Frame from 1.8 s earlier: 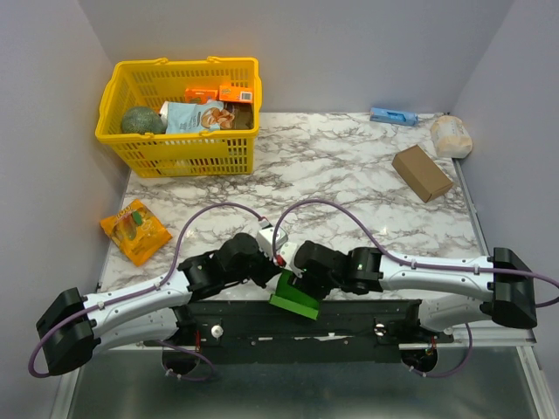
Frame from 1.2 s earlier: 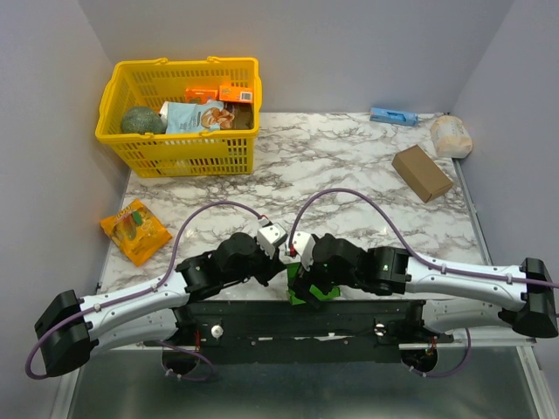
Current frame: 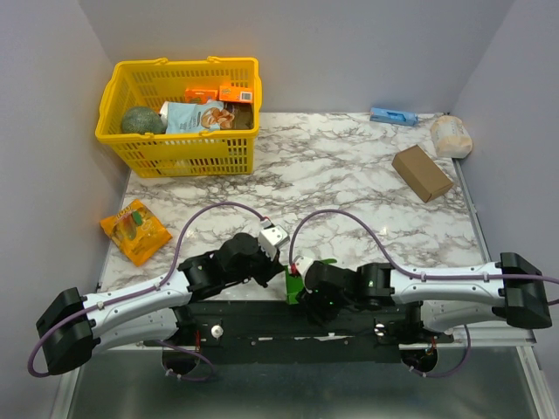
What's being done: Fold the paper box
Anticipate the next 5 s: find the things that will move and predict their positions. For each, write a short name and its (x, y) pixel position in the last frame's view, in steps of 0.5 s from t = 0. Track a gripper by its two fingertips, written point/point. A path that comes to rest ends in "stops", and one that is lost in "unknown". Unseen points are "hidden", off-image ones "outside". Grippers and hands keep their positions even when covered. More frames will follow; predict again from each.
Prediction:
green paper box: (308, 280) (311, 273) (311, 264) (308, 257) (306, 253) (308, 258) (310, 261) (312, 265) stops
robot's left gripper: (284, 268)/(284, 268) (290, 271)/(290, 271) (294, 269)/(294, 269) (292, 265)/(292, 265) (283, 261)/(283, 261) (286, 263)/(286, 263) (289, 265)/(289, 265) (293, 272)/(293, 272) (299, 272)/(299, 272) (299, 272)/(299, 272) (291, 254)/(303, 272)
robot's right gripper: (309, 320)/(317, 308) (303, 296)/(313, 285) (295, 287)/(306, 276) (294, 282)/(307, 268) (304, 273)/(328, 268) (325, 250)/(339, 271) (317, 244)/(331, 268) (312, 243)/(328, 266) (314, 248)/(334, 266) (319, 254)/(329, 263) (321, 254)/(326, 259)

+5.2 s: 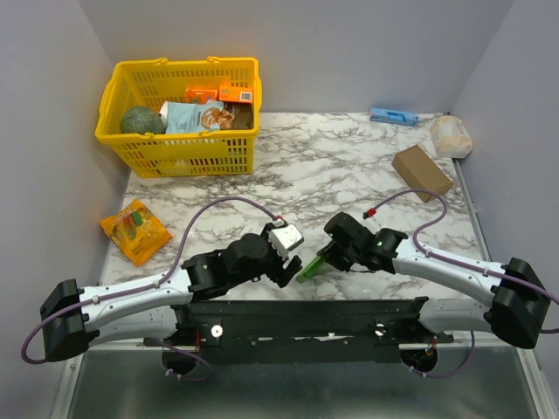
green paper box: (314, 264) (315, 263) (314, 259) (313, 256) (312, 254) (313, 251) (312, 242) stops
robot's left gripper: (287, 246)/(302, 267) (288, 258)/(302, 277) (296, 262)/(302, 270) (295, 263)/(296, 265) (295, 263)/(295, 263) (294, 253)/(294, 253) (288, 244)/(288, 244) (283, 245)/(283, 245) (283, 237)/(283, 237) stops
robot's right gripper: (321, 253)/(327, 258) (323, 252)/(328, 257) (320, 248)/(325, 253) (319, 246)/(324, 252) (318, 244)/(323, 250) (312, 237)/(326, 257) (325, 232)/(351, 242) (325, 230)/(346, 223) (318, 241)/(341, 226) (326, 211)/(342, 203) (313, 224)/(327, 207)

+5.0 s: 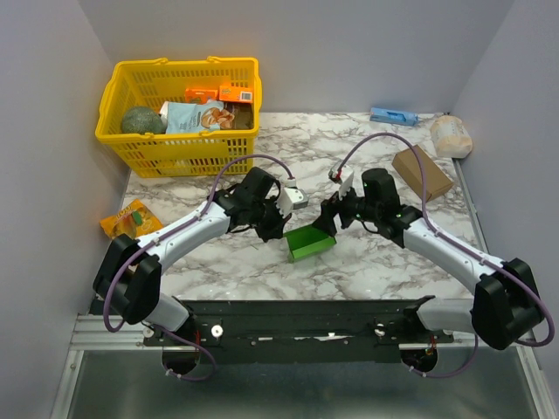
green paper box: (310, 242) (312, 244) (314, 245) (311, 247) (307, 250) (302, 259) (304, 251) (305, 252) (307, 254) (309, 253) (311, 251)
robot's left gripper: (282, 236)/(282, 236) (287, 233)/(287, 233) (289, 234)/(289, 234) (288, 234)/(288, 234) (288, 231)/(288, 231) (284, 227)/(286, 232) (269, 204)/(278, 230) (274, 222)/(276, 251) (287, 239)/(284, 267) (295, 242)/(293, 263) (299, 246)/(299, 254)
robot's right gripper: (313, 224)/(328, 207) (306, 230)/(320, 211) (304, 231)/(320, 210) (306, 237)/(320, 215) (305, 237)/(307, 232) (300, 244)/(300, 244) (305, 234)/(305, 234) (309, 232)/(309, 232) (310, 231)/(310, 231) (310, 230)/(310, 230) (315, 240)/(312, 231)

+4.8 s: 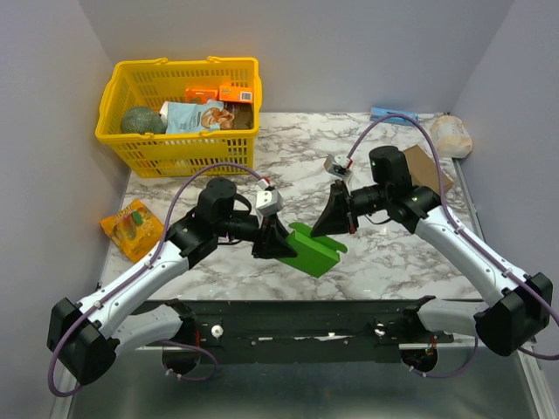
green paper box: (311, 251) (311, 250) (311, 246) (312, 244) (314, 245) (314, 246) (314, 246) (314, 246) (316, 245) (318, 244) (320, 243)
robot's left gripper: (298, 246)/(298, 253) (299, 246)/(299, 254) (297, 242)/(298, 251) (279, 207)/(291, 234) (287, 204)/(295, 223) (292, 214)/(297, 229) (293, 211)/(298, 227) (299, 222)/(300, 224) stops
robot's right gripper: (311, 233)/(311, 233) (317, 252)/(315, 236) (314, 256)/(316, 245) (317, 252)/(320, 245) (319, 252)/(322, 245) (319, 252)/(322, 245) (319, 253)/(321, 246) (319, 253)/(321, 246) (321, 250)/(324, 243) stops

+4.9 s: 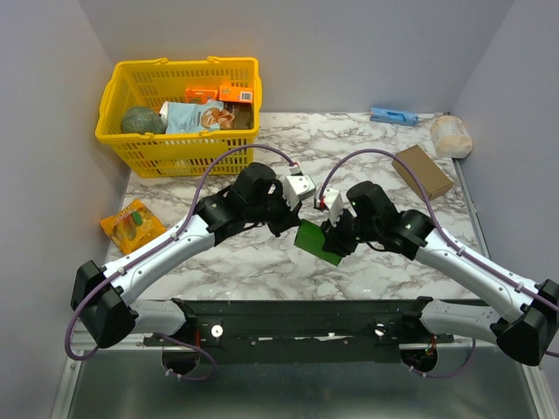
green paper box: (320, 243) (322, 242) (325, 241) (328, 244) (331, 249) (331, 253) (330, 256) (319, 253) (314, 252) stops
robot's left gripper: (301, 223)/(301, 223) (305, 221)/(305, 221) (310, 223)/(310, 223) (311, 226)/(311, 226) (310, 231)/(310, 231) (311, 234)/(311, 234) (308, 242)/(308, 242) (299, 239)/(299, 239) stops
robot's right gripper: (324, 247)/(327, 240) (325, 246)/(329, 239) (328, 248)/(332, 242) (330, 250)/(334, 244) (330, 251)/(334, 245) (331, 254)/(335, 248) (330, 259)/(334, 253) (318, 256)/(322, 250) stops

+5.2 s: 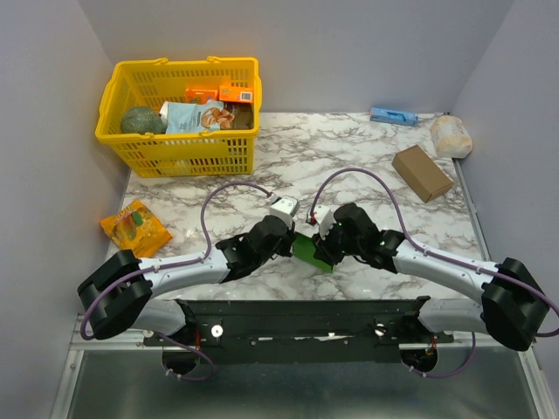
robot's right gripper: (315, 253)/(319, 248) (310, 243)/(324, 228) (332, 255)/(347, 246) (344, 266)/(356, 261) (342, 258)/(350, 255) (345, 257)/(347, 256) (345, 256)/(345, 256) (345, 252)/(345, 252) (343, 247)/(343, 247) stops

